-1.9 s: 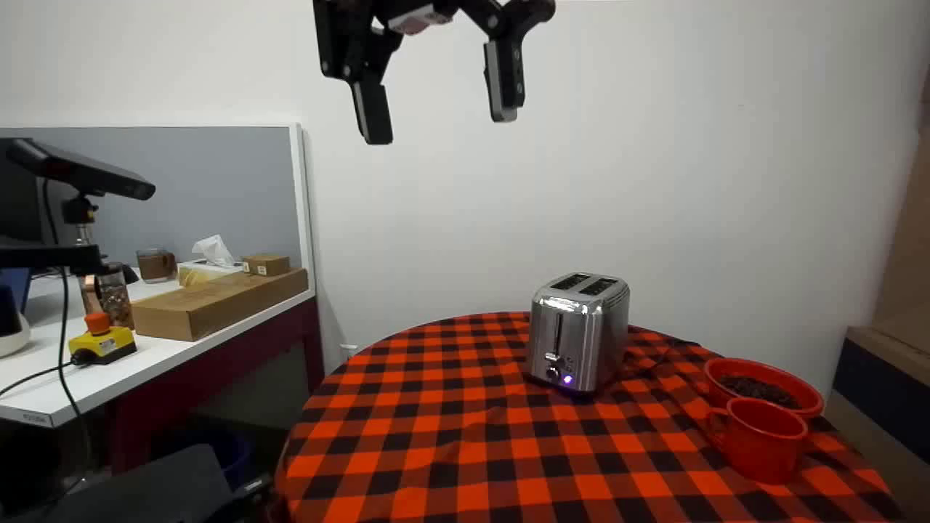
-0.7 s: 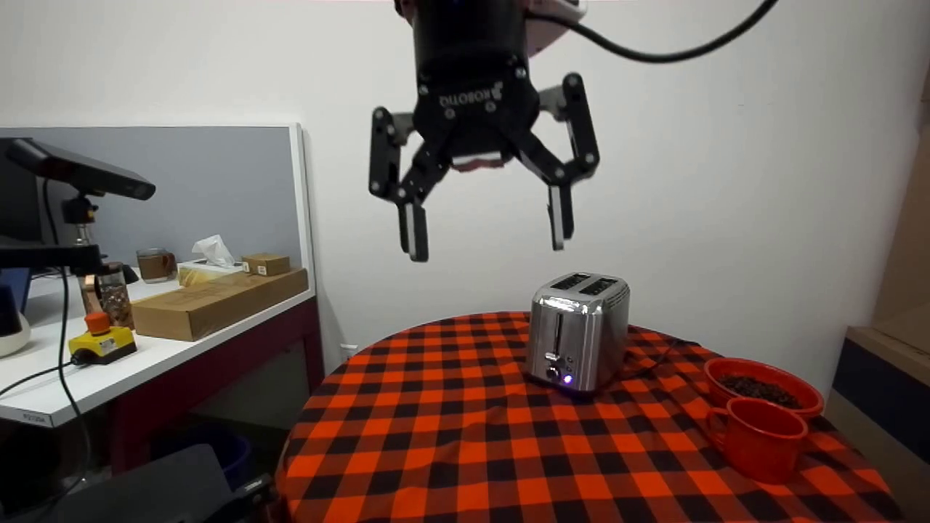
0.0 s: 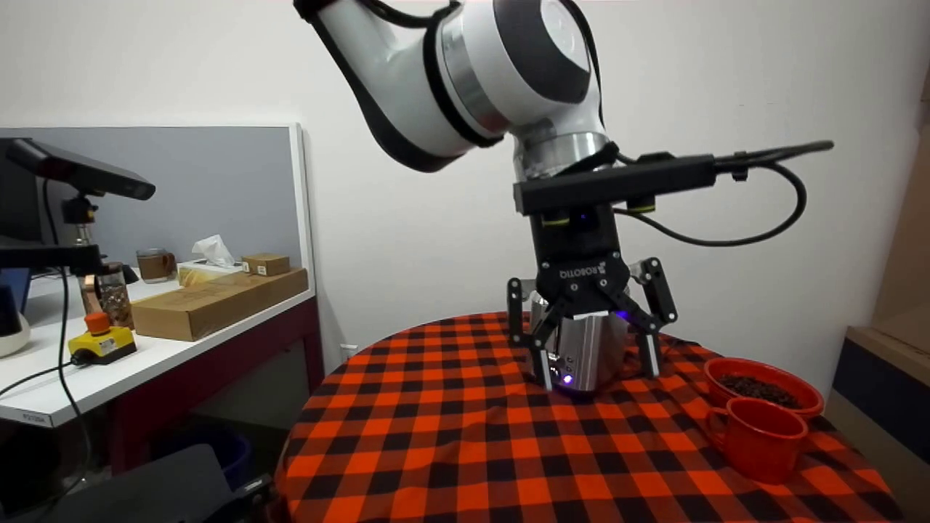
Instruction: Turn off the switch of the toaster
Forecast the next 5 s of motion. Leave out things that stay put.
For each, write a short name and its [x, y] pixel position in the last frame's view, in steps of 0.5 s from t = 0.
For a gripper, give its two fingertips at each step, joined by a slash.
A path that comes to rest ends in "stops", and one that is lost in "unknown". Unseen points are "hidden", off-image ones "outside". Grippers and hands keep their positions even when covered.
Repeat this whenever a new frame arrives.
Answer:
gripper: [650, 374]/[556, 390] [657, 410]/[575, 419] [642, 399]/[570, 409] [629, 377]/[567, 390] [628, 369]/[571, 380] [625, 387]/[571, 390] [629, 385]/[576, 388] [622, 390]/[570, 393] [618, 390]/[568, 393] [623, 386]/[574, 390] [627, 386]/[577, 389]

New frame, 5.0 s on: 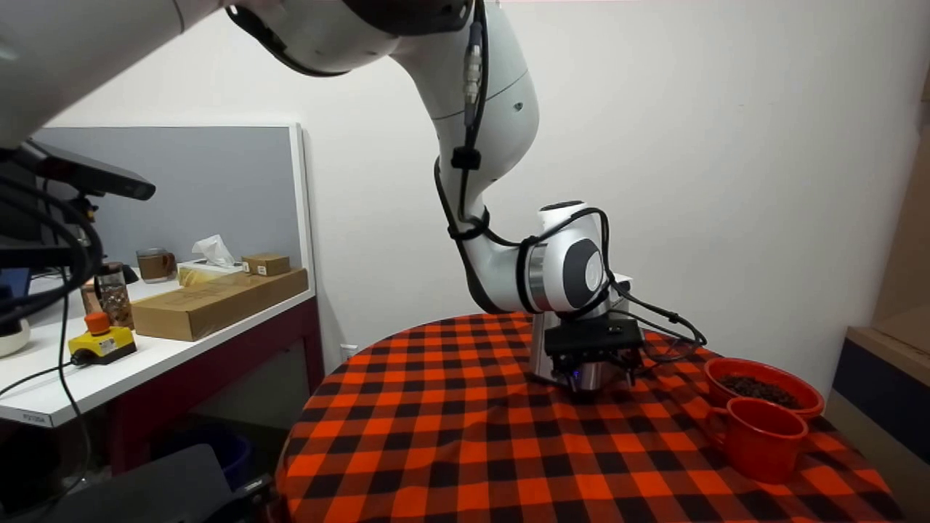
gripper: [627, 386]/[577, 389] [637, 379]/[586, 381] [607, 378]/[556, 378] [612, 390]/[558, 390] [623, 384]/[568, 385] [627, 410]/[569, 408] [608, 424]/[553, 416] [613, 401]/[560, 396] [615, 384]/[565, 380] stops

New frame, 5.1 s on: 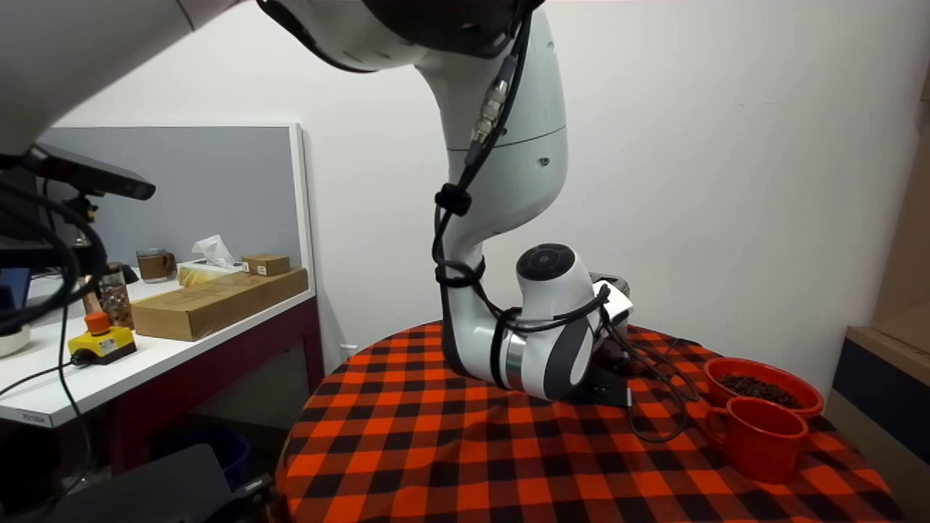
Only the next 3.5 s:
gripper: [615, 379]/[567, 375] [622, 392]/[573, 385] [629, 390]/[580, 382] [625, 396]/[576, 385] [619, 403]/[568, 388] stops

